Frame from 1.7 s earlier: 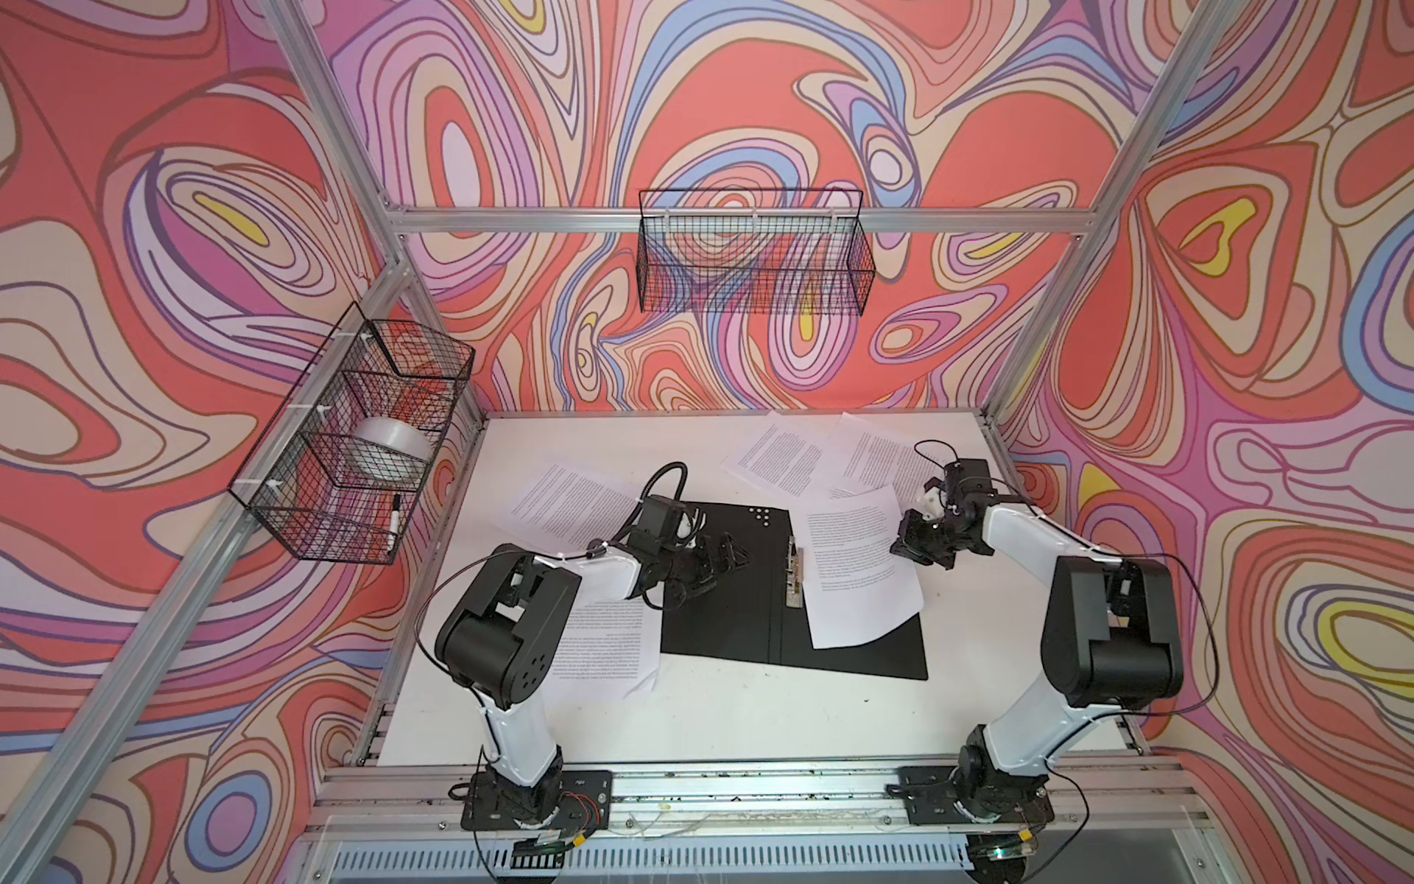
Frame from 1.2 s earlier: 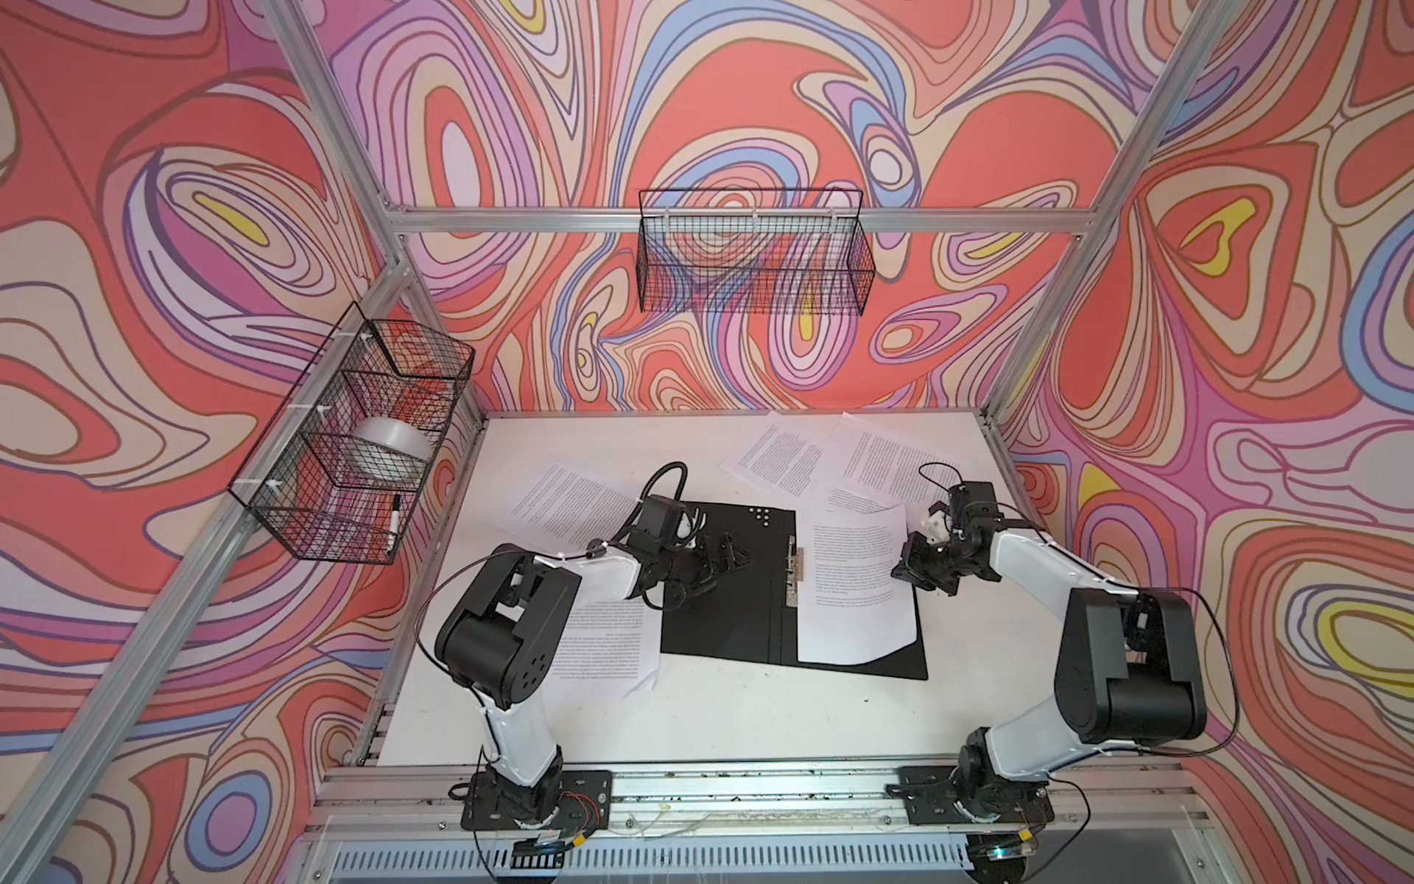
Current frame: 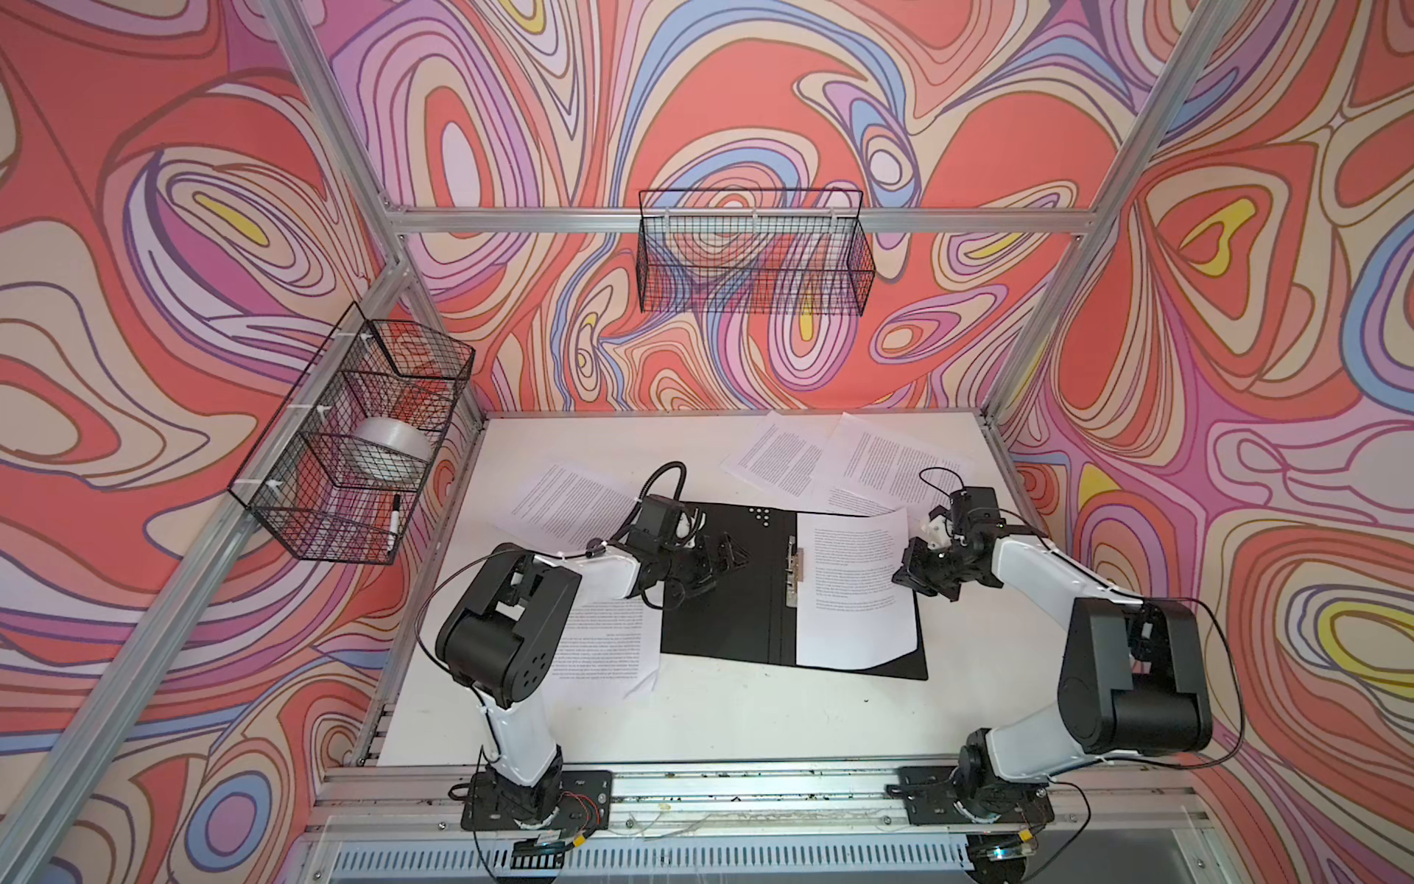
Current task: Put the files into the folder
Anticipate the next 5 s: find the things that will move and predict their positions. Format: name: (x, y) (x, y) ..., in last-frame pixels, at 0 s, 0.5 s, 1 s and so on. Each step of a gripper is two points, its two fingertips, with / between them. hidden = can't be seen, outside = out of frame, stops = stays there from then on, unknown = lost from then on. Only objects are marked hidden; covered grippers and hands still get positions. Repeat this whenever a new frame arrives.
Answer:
robot's left gripper: (715, 585)/(750, 563) (715, 585)/(749, 563) (715, 585)/(749, 563) (716, 584)/(750, 563) (717, 583)/(750, 562) (717, 583)/(750, 562) (717, 583)/(751, 560) (705, 580)/(744, 555) (639, 667)/(671, 621) (621, 715)/(650, 658) (636, 701)/(649, 669)
robot's right gripper: (894, 579)/(895, 579) (890, 576)/(890, 577) (887, 578)/(888, 578) (886, 579)/(886, 579) (884, 581)/(884, 581) (877, 569)/(898, 581) (886, 563)/(921, 581) (861, 532)/(899, 544) (820, 555)/(853, 560) stops

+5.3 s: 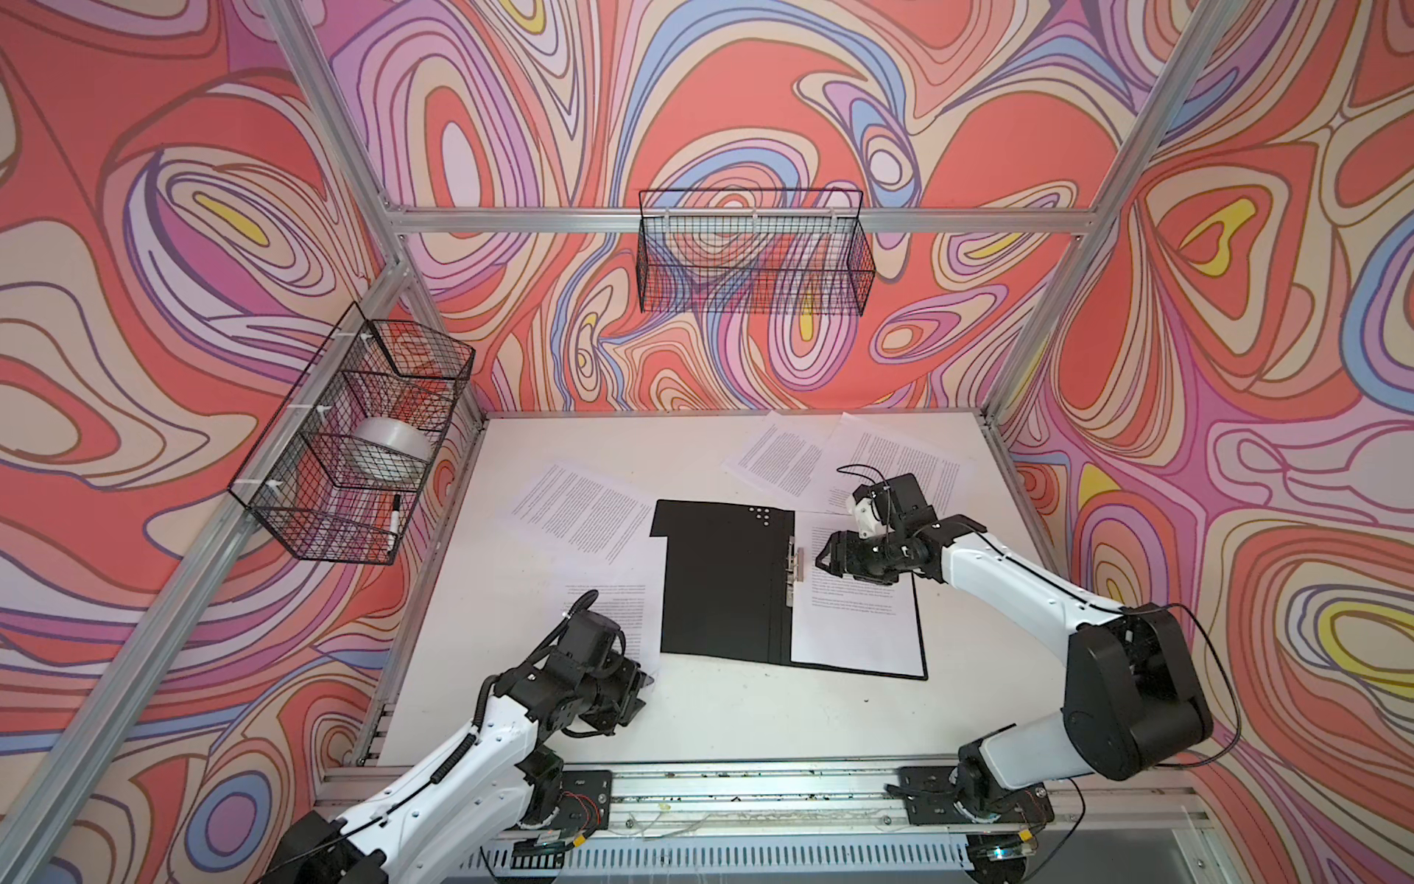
printed paper sheet: (603, 619) (603, 619) (604, 596) (605, 573) (657, 527) (775, 529) (801, 546) (810, 559) stops
robot's left gripper: (642, 702)/(650, 680) (648, 695)/(651, 686) (644, 669)/(645, 668) (639, 599)/(641, 597) (696, 484)/(698, 483) (807, 544)/(809, 544) (832, 623)/(833, 622) (843, 633)/(868, 625) (807, 608)/(839, 597) (769, 613)/(798, 600) (765, 622)/(792, 609)
robot's right gripper: (816, 562)/(846, 569) (816, 563)/(846, 569) (815, 563)/(845, 569) (812, 547)/(844, 553) (826, 501)/(861, 513) (854, 510)/(886, 532) (857, 552)/(886, 581) (850, 586)/(873, 618) (840, 595)/(861, 623) (840, 604)/(865, 631) (832, 605)/(858, 631)

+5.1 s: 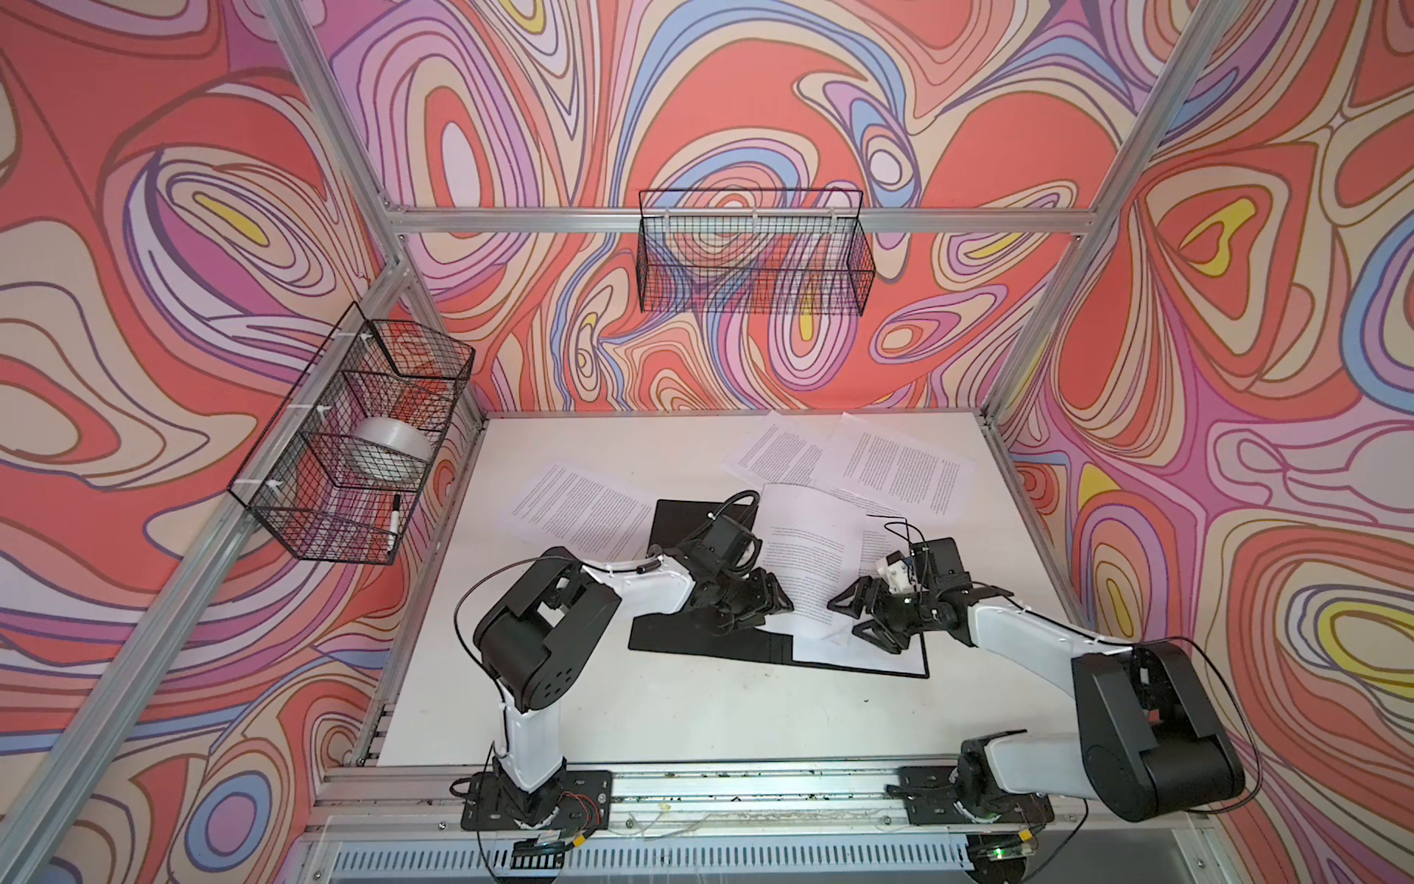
robot's left gripper: (766, 621)/(792, 609) (767, 621)/(791, 609) (768, 619)/(792, 608) (767, 619)/(790, 608) (767, 619)/(789, 606) (767, 618)/(789, 606) (766, 618)/(788, 606) (766, 618)/(788, 606) (766, 618)/(788, 606) (766, 618)/(788, 606) (743, 600)/(784, 581)
robot's right gripper: (828, 605)/(852, 631) (829, 614)/(843, 632) (834, 627)/(840, 635) (841, 634)/(841, 634) (850, 643)/(851, 643) (853, 636)/(853, 637) (850, 591)/(873, 615) (839, 577)/(860, 602) (839, 556)/(852, 573) (838, 549)/(842, 554) (844, 530)/(845, 531)

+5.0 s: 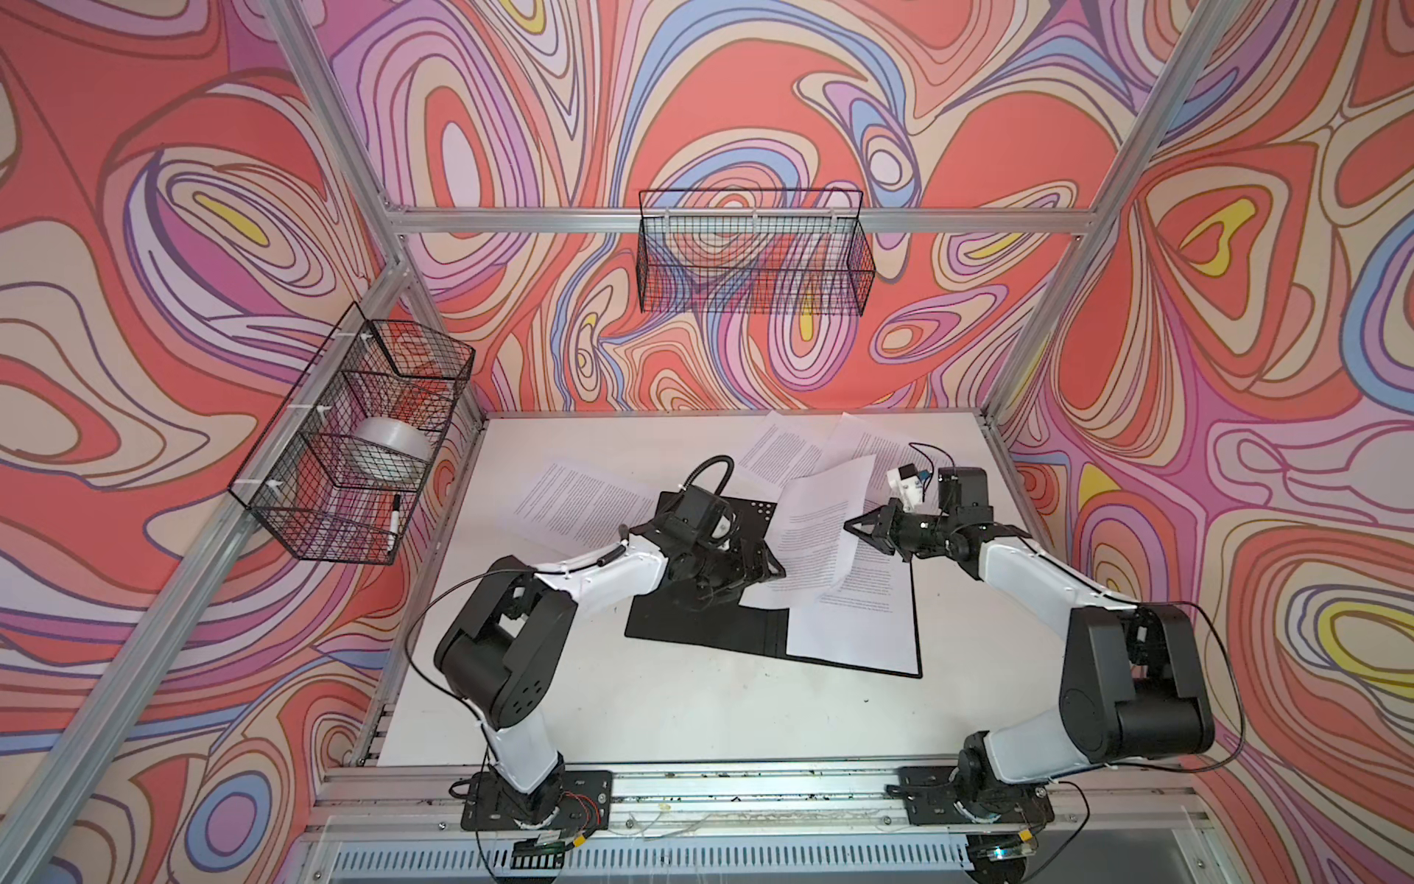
printed paper sheet: (813, 533) (842, 556) (862, 570) (857, 572) (853, 577) (851, 581) stops
robot's left gripper: (742, 594)/(784, 575) (718, 558)/(764, 552) (700, 578)/(742, 571) (700, 577)/(737, 568) (702, 578)/(737, 567) (701, 578)/(736, 566) (701, 578)/(735, 565) (701, 577)/(734, 563) (700, 578)/(733, 563) (698, 577)/(731, 562) (656, 570)/(698, 553)
robot's right gripper: (846, 526)/(846, 526) (898, 549)/(898, 550) (912, 561)/(913, 561) (905, 567)/(905, 567) (892, 568)/(893, 568) (888, 573)/(889, 573) (888, 580)/(889, 580) (887, 579)/(890, 579) (879, 577)/(899, 582) (876, 571)/(926, 582) (907, 503)/(958, 523)

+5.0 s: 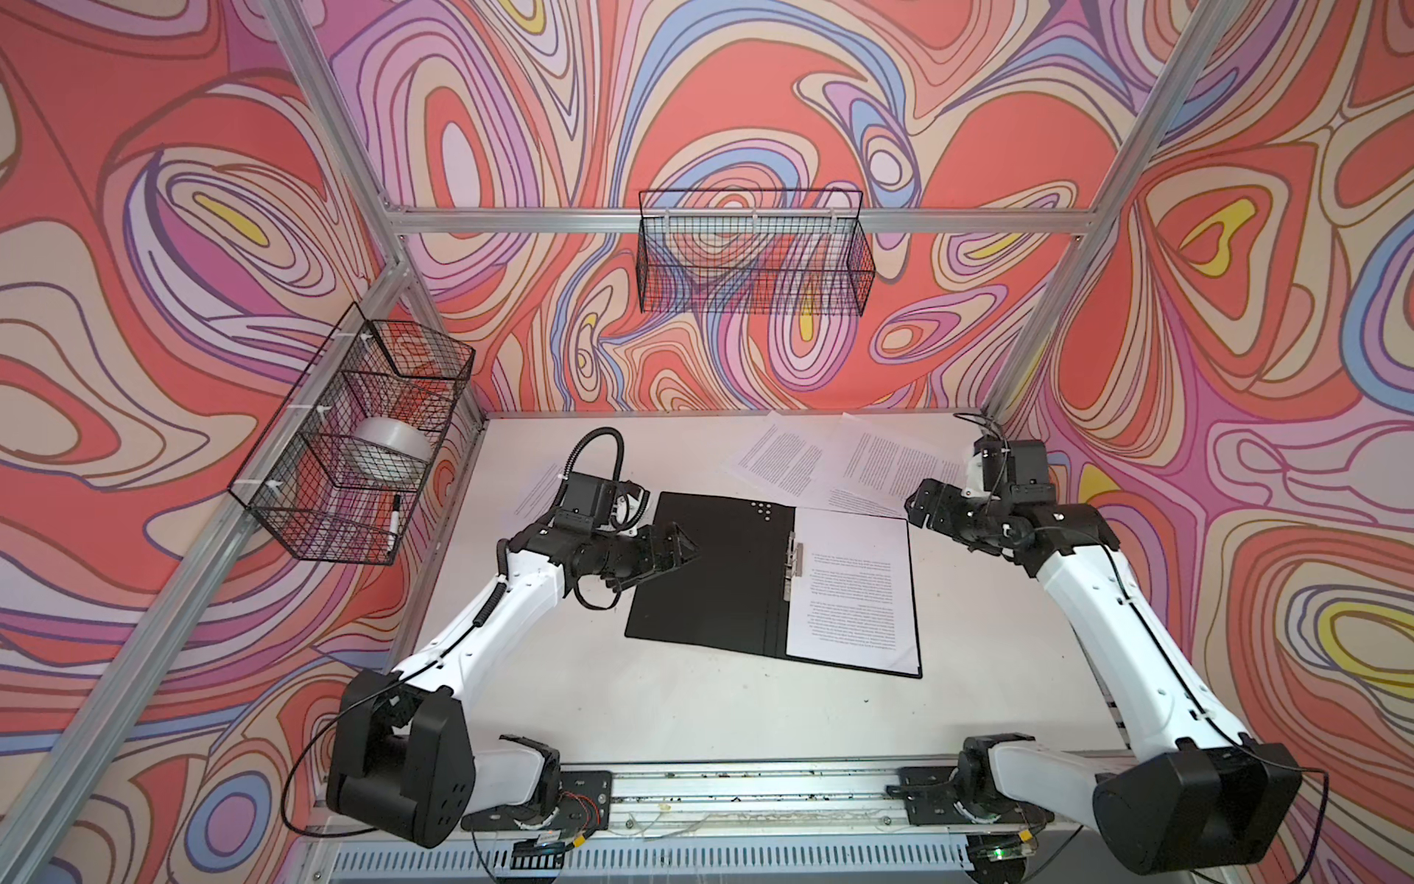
printed paper sheet: (581, 511) (581, 511) (581, 511) (583, 507) (584, 503) (586, 499) (588, 499) (606, 505) (684, 535) (771, 548) (786, 555)
robot's left gripper: (656, 570)/(698, 553) (589, 587)/(616, 544) (572, 555)/(590, 514) (579, 526)/(589, 492) (585, 519)/(586, 512) (584, 517)/(585, 516) (573, 491)/(573, 489) (594, 480)/(595, 479) (660, 502)/(661, 501) (794, 542)/(796, 542) (744, 570)/(746, 569)
robot's right gripper: (907, 503)/(958, 523) (845, 524)/(882, 533) (783, 521)/(815, 524) (776, 525)/(806, 528) (771, 529)/(802, 534) (770, 521)/(806, 526) (755, 509)/(787, 516) (752, 481)/(779, 485) (757, 485)/(785, 490) (807, 483)/(835, 498) (823, 498)/(853, 516)

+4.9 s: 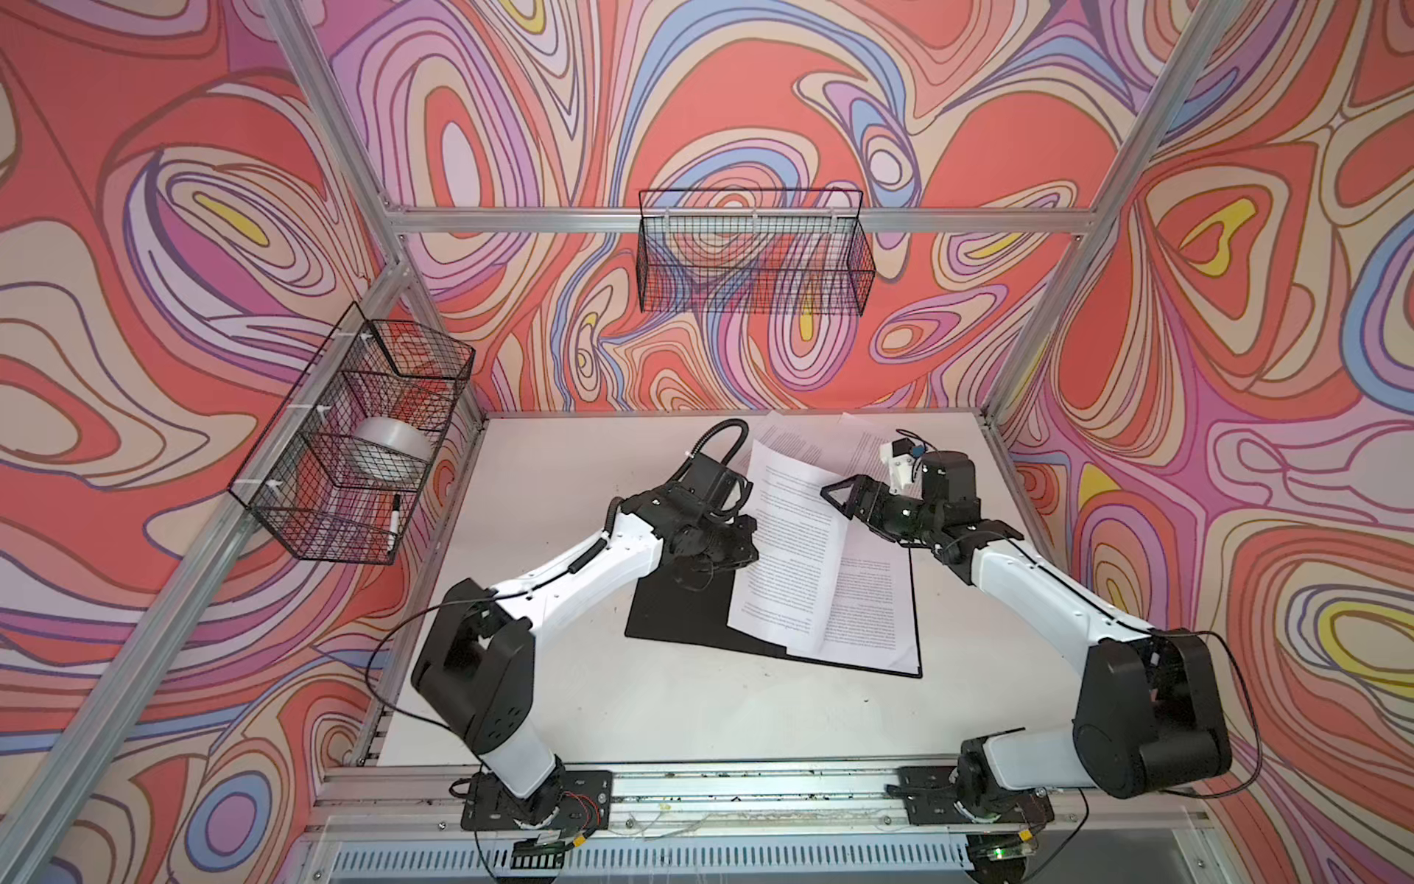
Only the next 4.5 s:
printed paper sheet: (789, 548) (775, 583) (778, 582) (780, 581) (782, 581) (782, 581) (784, 577) (807, 575) (843, 580) (851, 587)
robot's left gripper: (757, 557)/(759, 556) (735, 595)/(737, 595) (740, 594)/(742, 594) (743, 595)/(744, 594) (745, 596)/(746, 595) (745, 596)/(747, 595) (733, 574)/(769, 566) (728, 531)/(776, 529) (722, 542)/(767, 547) (724, 543)/(769, 549)
robot's right gripper: (822, 491)/(851, 508) (823, 532)/(852, 550) (808, 567)/(828, 580) (807, 566)/(817, 573) (807, 569)/(813, 574) (811, 574)/(811, 574) (819, 567)/(819, 567) (838, 562)/(838, 562) (879, 561)/(879, 561) (892, 567)/(893, 567)

